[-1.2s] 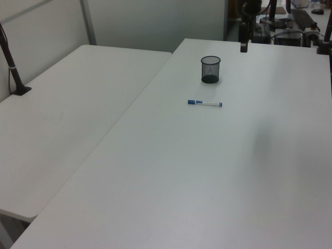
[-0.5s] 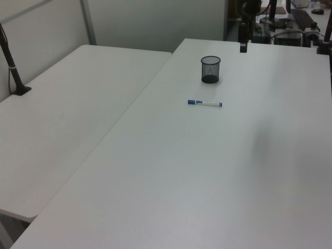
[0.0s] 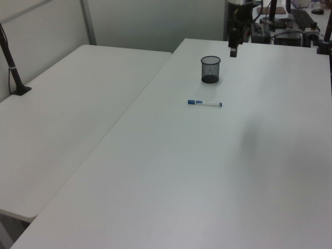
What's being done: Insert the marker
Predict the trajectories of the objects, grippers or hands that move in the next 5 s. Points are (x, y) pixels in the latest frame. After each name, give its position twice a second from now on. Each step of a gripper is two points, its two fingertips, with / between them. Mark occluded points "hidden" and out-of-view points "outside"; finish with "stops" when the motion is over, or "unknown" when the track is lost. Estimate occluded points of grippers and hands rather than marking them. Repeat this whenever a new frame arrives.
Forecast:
blue and white marker: (205, 103) (205, 103) (205, 103) (205, 103) (205, 103) (202, 97) (203, 74) (209, 49) (209, 48) (208, 52) (209, 59)
gripper: (239, 44)/(233, 56) (220, 58)/(213, 69) (205, 73)/(197, 84) (200, 89)/(194, 97) (194, 99)/(191, 104) (193, 100)/(191, 103) (190, 66)/(188, 68) (200, 38)/(198, 40) (201, 40)/(199, 42) (200, 45)/(198, 46) (199, 45)/(194, 48)

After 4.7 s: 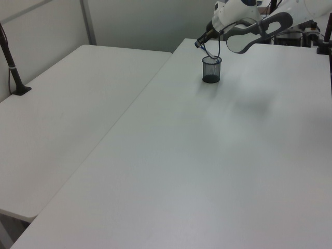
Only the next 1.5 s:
blue and white marker: (208, 53) (209, 62) (210, 66) (210, 66)
gripper: (199, 45)/(197, 46) (199, 43)/(191, 49) (194, 50)/(183, 60) (215, 51)/(206, 64)

